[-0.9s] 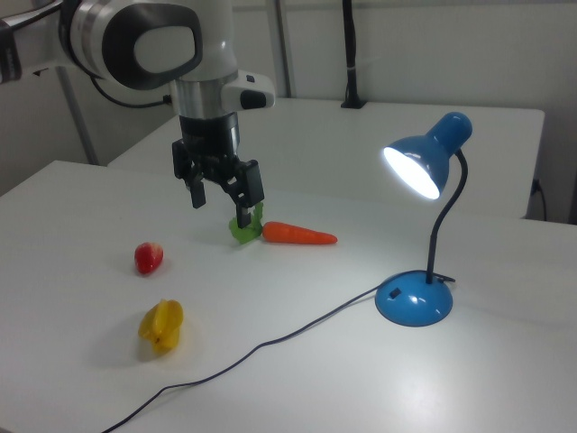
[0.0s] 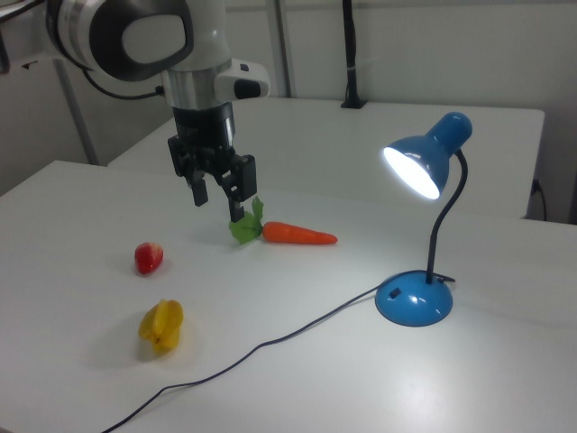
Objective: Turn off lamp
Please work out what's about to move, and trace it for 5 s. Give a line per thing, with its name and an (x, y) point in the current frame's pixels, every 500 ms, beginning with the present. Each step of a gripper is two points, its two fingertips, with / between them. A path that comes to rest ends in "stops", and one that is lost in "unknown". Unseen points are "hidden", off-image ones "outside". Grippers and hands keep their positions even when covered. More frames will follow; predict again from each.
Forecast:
gripper: (243, 217)/(209, 203) (231, 214)/(229, 214) (262, 219)/(262, 219) (329, 246)/(329, 246) (357, 261)/(357, 261) (377, 267)/(377, 266) (404, 274)/(404, 274) (406, 285)/(406, 284) (403, 290)/(403, 289) stops

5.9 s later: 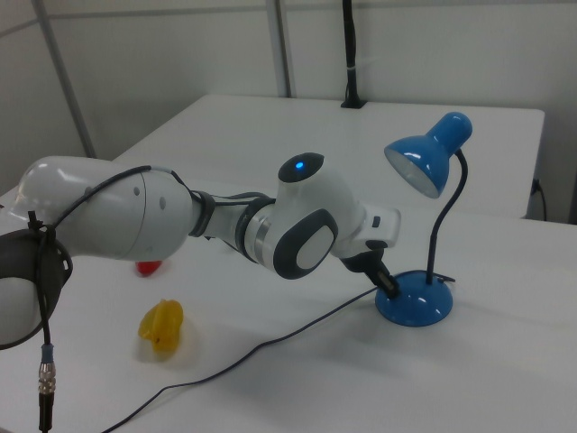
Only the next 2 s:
gripper: (399, 293)/(399, 293) (395, 296)/(395, 296) (367, 272)/(367, 272) (269, 245)/(269, 245) (182, 231)/(181, 230)

